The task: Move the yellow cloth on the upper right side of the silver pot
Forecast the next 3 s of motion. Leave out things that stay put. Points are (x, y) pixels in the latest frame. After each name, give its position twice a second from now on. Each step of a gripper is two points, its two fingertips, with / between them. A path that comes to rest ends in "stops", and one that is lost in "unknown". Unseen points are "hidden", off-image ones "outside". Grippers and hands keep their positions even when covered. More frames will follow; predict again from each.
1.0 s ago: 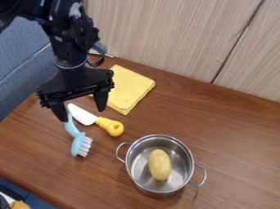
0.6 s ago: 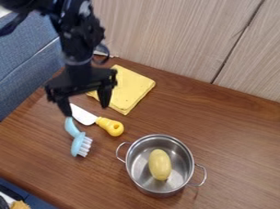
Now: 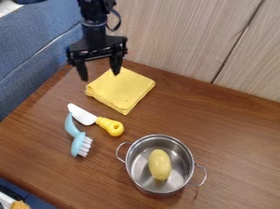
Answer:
yellow cloth: (121, 89) (122, 89) (124, 90) (148, 101) (186, 120) (195, 134) (197, 136)
black robot gripper: (84, 80)/(116, 74) (93, 83)/(120, 78) (101, 90)/(127, 87) (124, 99)/(151, 97) (159, 117)/(189, 120) (167, 122)/(200, 125) (171, 101)/(209, 103)

